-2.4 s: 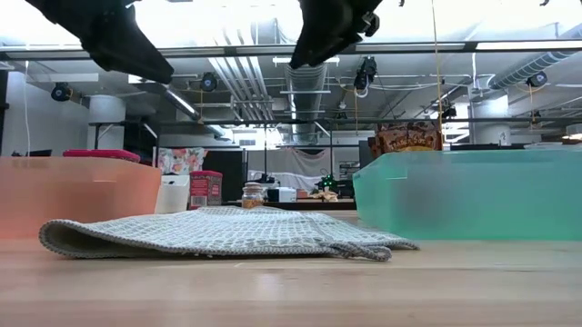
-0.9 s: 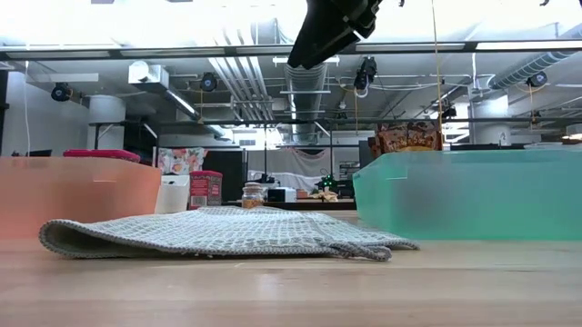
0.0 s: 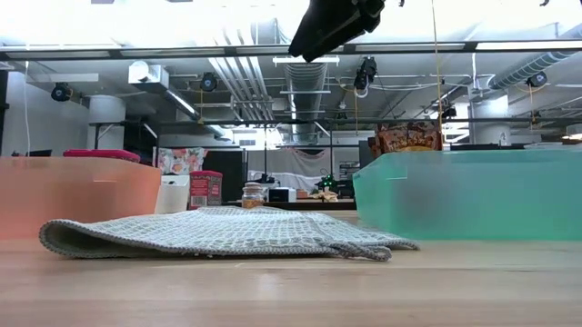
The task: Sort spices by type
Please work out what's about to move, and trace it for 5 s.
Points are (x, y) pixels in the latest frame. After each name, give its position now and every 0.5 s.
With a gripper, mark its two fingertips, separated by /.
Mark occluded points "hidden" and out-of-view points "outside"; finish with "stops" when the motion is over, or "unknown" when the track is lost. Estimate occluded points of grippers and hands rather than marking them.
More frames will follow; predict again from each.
dark green spice pouch: hidden hidden hidden hidden hidden hidden (59, 29) (146, 21) (222, 12) (256, 3) (275, 6)
robot's right gripper: (293, 54)/(306, 59) (293, 51)/(307, 57) (293, 48)/(308, 56) (294, 49)/(307, 56) (294, 48)/(307, 56) (295, 48)/(307, 55) outside outside outside outside/(248, 4) (252, 1)/(259, 10)

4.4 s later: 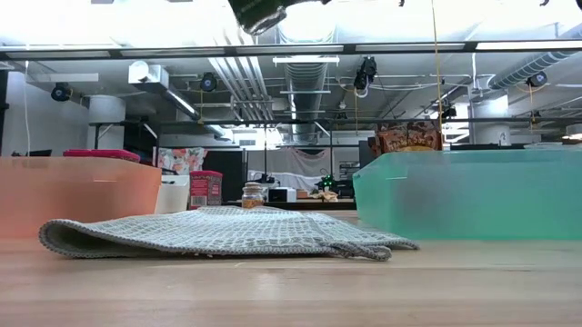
dark green spice pouch: (252, 3) (271, 5) (288, 8) (292, 1) hidden hidden hidden hidden hidden (259, 9) (261, 9)
robot's left gripper: outside outside outside outside outside outside outside outside outside (276, 9)/outside (276, 17)/(276, 5)
robot's right gripper: outside/(252, 9) outside/(247, 3) (276, 25)/(283, 36) outside outside outside outside outside outside outside outside

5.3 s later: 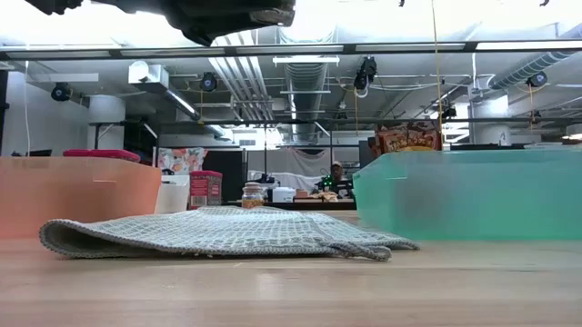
dark green spice pouch: (262, 8) (265, 8) (323, 12) (397, 105) (425, 134) (441, 152) hidden hidden hidden hidden hidden
robot's left gripper: (277, 13)/outside (278, 10)/outside (270, 28)/(277, 14) (263, 34)/(273, 20) (252, 33)/(264, 22) (253, 15)/(265, 2) outside outside outside (226, 1)/outside (225, 2)/outside
robot's right gripper: outside outside outside (379, 98)/(396, 96) (421, 111)/(439, 112) (420, 144)/(439, 143) (423, 164)/(442, 162) (418, 163)/(447, 160) (408, 127)/(438, 126) (411, 134)/(412, 134) (420, 156)/(420, 156)

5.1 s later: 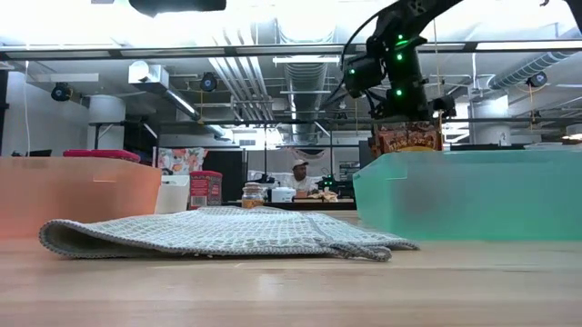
robot's left gripper: (225, 2)/outside (225, 3)/outside (222, 12)/outside (138, 73)/(121, 63) (191, 100)/(196, 98) (195, 133)/(212, 128) (199, 146)/(218, 144) (195, 157)/(218, 158) (199, 164)/(222, 166) (197, 167)/(219, 172) (196, 175)/(219, 179)
robot's right gripper: (425, 157)/(425, 157) (427, 149)/(427, 149) (381, 106)/(381, 106) (370, 90)/(370, 90) (365, 89)/(365, 89) (368, 99)/(368, 99) (373, 108)/(373, 108) stops

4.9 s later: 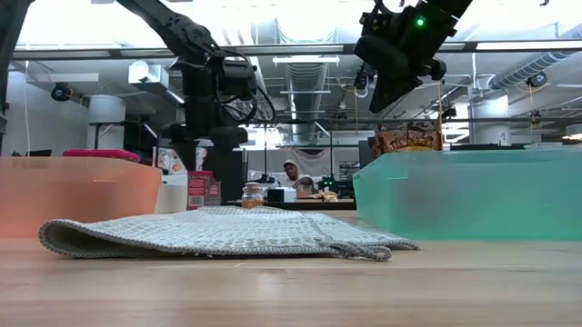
red-lidded spice container with barcode: (205, 191) (205, 191) (205, 191) (208, 191) (206, 167) (116, 76) (77, 86) (57, 123) (36, 161) (40, 174) (39, 181)
robot's left gripper: (194, 175)/(217, 180) (193, 181)/(216, 185) (194, 185)/(216, 190) (201, 185)/(214, 188) (203, 167)/(213, 170) (142, 87)/(132, 82) (45, 70)/(16, 61) (35, 115)/(1, 114) (45, 144)/(14, 149) (46, 165)/(16, 173) (53, 165)/(25, 173)
robot's right gripper: (373, 110)/(373, 110) (373, 110)/(373, 110) (372, 109)/(372, 109) (370, 108)/(370, 108) (370, 108)/(370, 108) (367, 106)/(367, 106) (361, 103)/(361, 103) stops

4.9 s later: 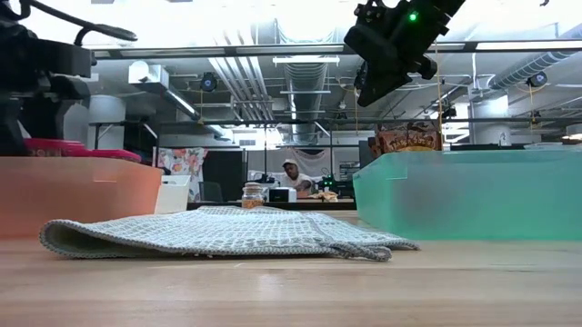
red-lidded spice container with barcode: (42, 180) (27, 188) stops
robot's left gripper: (54, 162)/(27, 170) (53, 169)/(20, 179) (56, 157)/(19, 166) (64, 113)/(28, 114) (2, 159)/outside (3, 172)/(3, 172) (39, 138)/(39, 138) (76, 155)/(76, 155) (84, 144)/(84, 144) (97, 139)/(97, 139) (122, 148)/(122, 148)

